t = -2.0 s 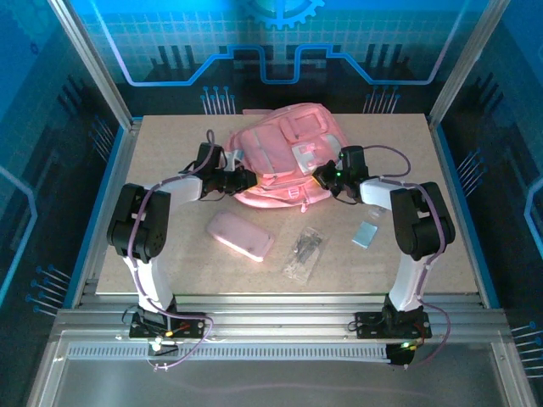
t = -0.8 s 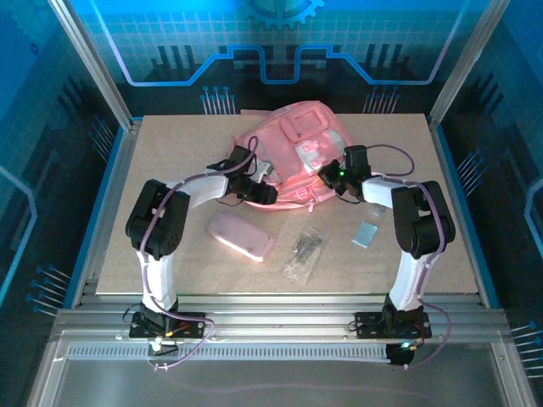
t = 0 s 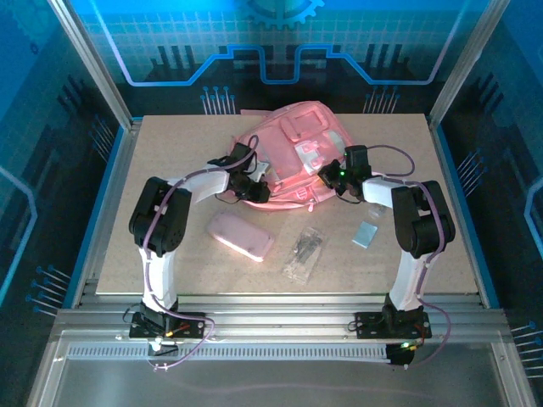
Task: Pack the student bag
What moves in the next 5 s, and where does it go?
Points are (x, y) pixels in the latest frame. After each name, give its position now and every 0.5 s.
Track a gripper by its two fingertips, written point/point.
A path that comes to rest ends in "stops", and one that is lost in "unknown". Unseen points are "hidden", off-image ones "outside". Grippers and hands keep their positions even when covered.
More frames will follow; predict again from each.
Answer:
pink backpack: (293, 156) (294, 156) (300, 158) (307, 160) (308, 161) (298, 160) (297, 162) (291, 168) (277, 171) (287, 166) (292, 162)
robot's left gripper: (264, 198)/(266, 198) (249, 188)/(251, 189) (294, 176)/(295, 176) (311, 184)/(312, 184) (306, 189)/(307, 189) (255, 172)/(257, 172) (258, 171)/(260, 170) (280, 183)/(282, 183) (289, 196)/(291, 196) (270, 205)/(272, 205) (300, 184)/(302, 183)
robot's right gripper: (320, 174)/(320, 175) (322, 173)/(322, 173) (331, 152)/(342, 164) (324, 179)/(332, 190) (320, 178)/(321, 179) (328, 171)/(329, 171) (313, 164)/(325, 176) (306, 174)/(308, 176) (309, 156)/(309, 156) (320, 159)/(320, 159) (327, 161)/(339, 172)

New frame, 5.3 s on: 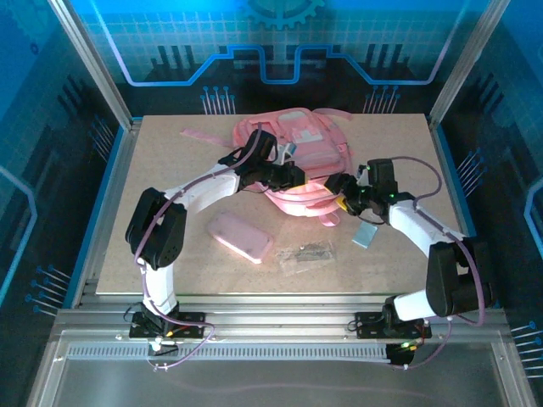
pink pencil case: (241, 237) (241, 237) (241, 237) (241, 237) (241, 237) (241, 237) (241, 237) (240, 237) (249, 225) (323, 194) (365, 198)
robot's left gripper: (305, 183)/(307, 183) (304, 192)/(306, 191) (263, 188)/(265, 188) (240, 164)/(241, 164) (214, 170)/(237, 163) (197, 184)/(219, 170) (175, 202)/(192, 182) (175, 199)/(191, 180) (196, 184)/(218, 172) (253, 165)/(278, 169) (284, 180)/(302, 193)
robot's right gripper: (325, 185)/(336, 199) (328, 187)/(328, 187) (329, 188)/(329, 188) (326, 188)/(327, 189) (300, 183)/(317, 193) (255, 217)/(280, 208) (229, 246)/(249, 223) (235, 250)/(250, 229) (238, 231)/(257, 215) (315, 195)/(338, 199) (356, 196)/(376, 207)

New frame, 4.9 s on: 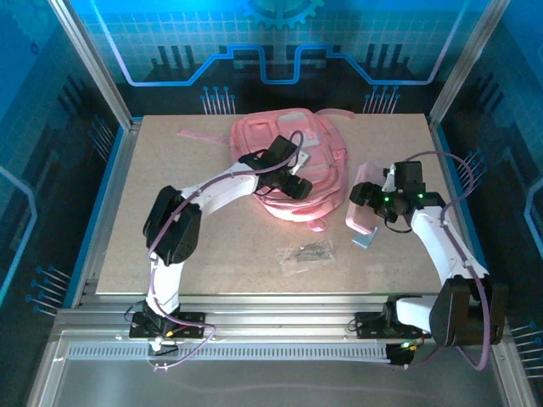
pink backpack: (289, 163) (289, 162) (287, 165) (285, 168) (284, 169) (284, 170) (283, 171) (283, 172) (281, 176) stops
pink pencil case: (365, 198) (365, 198) (347, 186) (329, 174) (306, 170) hidden hidden hidden hidden hidden hidden
robot's left gripper: (284, 177)/(304, 189) (288, 182)/(295, 188) (291, 170)/(291, 170) (289, 152)/(289, 152) (290, 152)/(290, 152) (289, 151)/(289, 151) (284, 152)/(284, 152) (282, 153)/(282, 153) (277, 157)/(277, 157) stops
robot's right gripper: (354, 196)/(374, 207) (354, 196)/(373, 207) (354, 193)/(373, 204) (325, 175)/(343, 185) (294, 166)/(314, 180) (287, 167)/(292, 172) (288, 164)/(298, 170) (353, 177)/(377, 191) (366, 200)/(389, 211) (373, 197)/(386, 203) (369, 194)/(386, 203)

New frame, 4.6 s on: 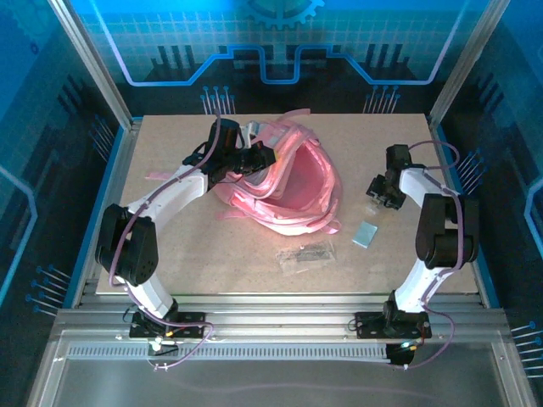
small clear plastic container: (378, 202) (376, 200) (374, 190) (325, 183) (295, 184) hidden hidden hidden hidden hidden hidden
robot's left gripper: (276, 158)/(276, 158) (274, 158)/(274, 158) (273, 156)/(273, 156) (274, 155)/(274, 155) (275, 154)/(275, 154) (281, 156)/(284, 154) (251, 168)/(262, 158) (229, 186)/(240, 174) (233, 186)/(241, 176) (238, 177)/(243, 169) (236, 169)/(246, 159)
robot's right gripper: (373, 195)/(388, 203) (371, 195)/(385, 203) (374, 186)/(385, 192) (310, 175)/(320, 181) (278, 173)/(296, 182) (310, 183)/(333, 189) (275, 214)/(295, 215) (253, 215)/(265, 218) (259, 218)/(259, 218) (280, 221)/(280, 221) (301, 209)/(301, 209)

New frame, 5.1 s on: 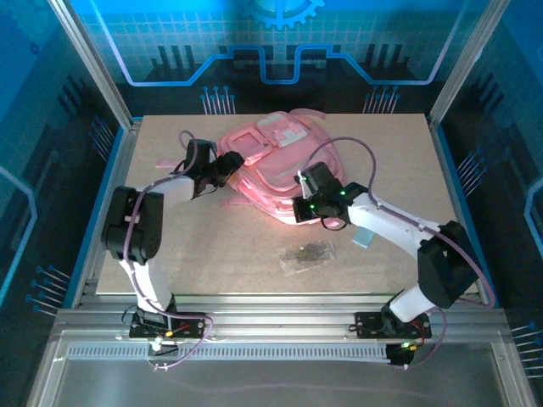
pink backpack: (282, 167) (278, 166) (282, 165) (279, 168) (265, 163) (262, 161) stops
robot's left gripper: (233, 173)/(242, 162) (253, 203)/(264, 191) (270, 195)/(270, 195) (255, 193)/(255, 193) (220, 180)/(227, 174) (210, 188)/(224, 175) (242, 208)/(254, 193) (223, 194)/(225, 192) (222, 196)/(224, 193) (222, 197)/(225, 193) (223, 201)/(230, 194)
robot's right gripper: (297, 210)/(297, 210) (283, 209)/(284, 209) (296, 208)/(296, 208) (337, 188)/(337, 188) (317, 194)/(318, 194) (292, 175)/(308, 171) (284, 178)/(299, 176) (268, 202)/(283, 199) (261, 200)/(275, 198) (250, 207)/(260, 207) (250, 209)/(260, 205)

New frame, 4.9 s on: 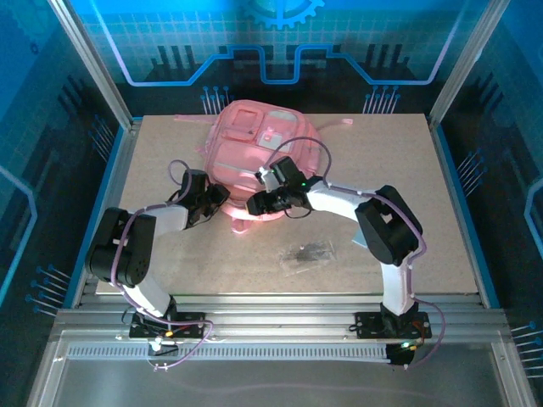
robot's left gripper: (223, 198)/(227, 194) (220, 212)/(233, 201) (224, 199)/(236, 186) (230, 195)/(241, 181) (237, 185)/(241, 180) (238, 179)/(238, 179) (239, 172)/(239, 172) stops
robot's right gripper: (249, 209)/(259, 207) (269, 190)/(283, 188) (273, 184)/(280, 187) (274, 171)/(274, 171) (274, 170)/(274, 170) (270, 173)/(280, 178) (255, 188)/(266, 187) (250, 192)/(262, 187) (254, 186)/(261, 183) (254, 187)/(260, 185) (255, 182)/(256, 182)

